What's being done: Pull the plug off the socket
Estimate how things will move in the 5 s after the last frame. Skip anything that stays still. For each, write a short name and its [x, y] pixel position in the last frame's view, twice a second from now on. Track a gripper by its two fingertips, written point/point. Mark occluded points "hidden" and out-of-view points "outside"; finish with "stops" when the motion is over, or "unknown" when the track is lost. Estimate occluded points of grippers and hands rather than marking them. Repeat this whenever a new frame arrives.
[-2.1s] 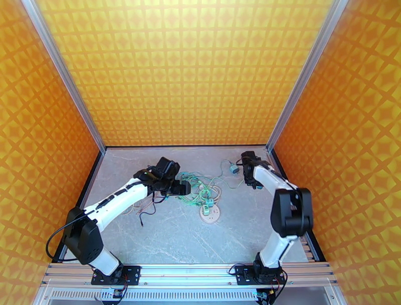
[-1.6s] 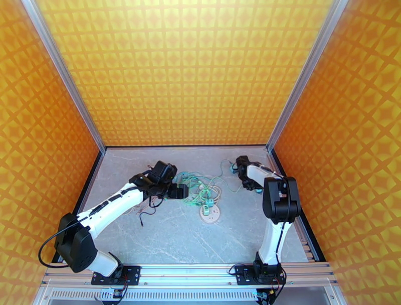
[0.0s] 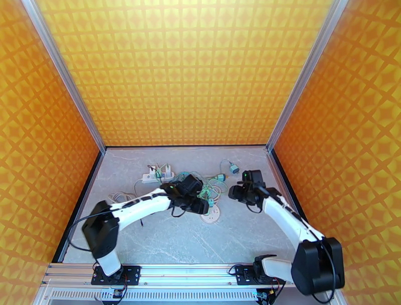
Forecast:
round white socket: [210, 213] [210, 213] [208, 214] [207, 215] [204, 214] [204, 214] [203, 214] stops
left gripper: [206, 213]/[208, 205] [206, 213]/[212, 209] [204, 213]/[210, 208] [202, 213]/[208, 210] [200, 213]/[207, 210] [200, 213]/[206, 210] stops
right gripper: [230, 197]/[231, 190] [219, 206]/[221, 199] [215, 210]/[216, 203] [213, 214]/[214, 206] [210, 213]/[212, 206] [210, 213]/[211, 206] stops

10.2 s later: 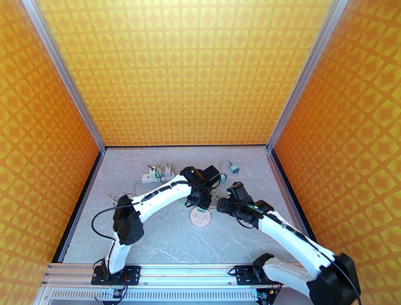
light green charger plug: [202, 208] [217, 214] [225, 213] [226, 209] [224, 205] hidden hidden hidden hidden hidden hidden
left gripper: [199, 207]/[206, 208] [214, 212]/[222, 215] [226, 214]/[233, 215] [228, 211]/[235, 209] [209, 207]/[214, 200] [197, 213]/[200, 205] [202, 211]/[209, 209] [203, 210]/[211, 209] stops
right gripper: [217, 210]/[219, 201] [237, 212]/[240, 203] [243, 213]/[247, 204] [237, 213]/[240, 204] [219, 211]/[222, 201] [207, 216]/[209, 207] [209, 221]/[212, 213] [209, 220]/[212, 213] [208, 219]/[211, 213] [207, 217]/[211, 211] [206, 215]/[210, 210]

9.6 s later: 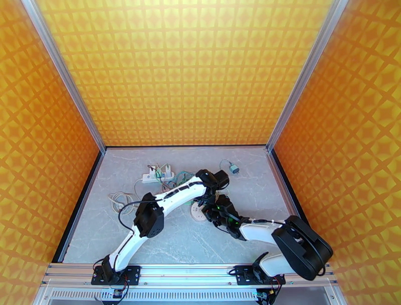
left gripper: [204, 203]/[211, 203] [209, 198]/[217, 199] [214, 197]/[222, 198] [217, 207]/[225, 209] [219, 211]/[227, 214] [217, 192]/[223, 188] [199, 179]/[203, 173] [177, 173]/[182, 168] [156, 167]/[162, 162] [144, 166]/[151, 162] [145, 172]/[152, 168]
right gripper: [202, 211]/[206, 206] [219, 211]/[224, 204] [233, 211]/[238, 203] [234, 212]/[239, 204] [235, 213]/[239, 204] [232, 208]/[236, 199] [215, 196]/[218, 187] [204, 192]/[207, 183] [194, 188]/[196, 179] [185, 184]/[187, 175] [179, 177]/[180, 169]

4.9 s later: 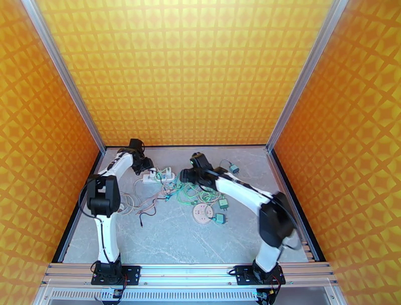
white power strip: [159, 178] [159, 178] [161, 182] [164, 185] [166, 188] stops
left gripper: [146, 171]/[153, 166] [143, 177]/[150, 173] [148, 178]/[154, 173] [152, 179]/[158, 173] [155, 179]/[161, 173] [158, 183]/[161, 176] [164, 196]/[167, 189] [166, 198]/[173, 195] [164, 194]/[172, 193] stops
right gripper: [180, 180]/[182, 171] [173, 167]/[174, 160] [171, 176]/[173, 169] [170, 185]/[172, 178] [170, 192]/[172, 185] [177, 192]/[178, 184] [181, 194]/[182, 186] [185, 196]/[186, 187] [187, 196]/[188, 186] [184, 191]/[186, 181] [182, 188]/[184, 179]

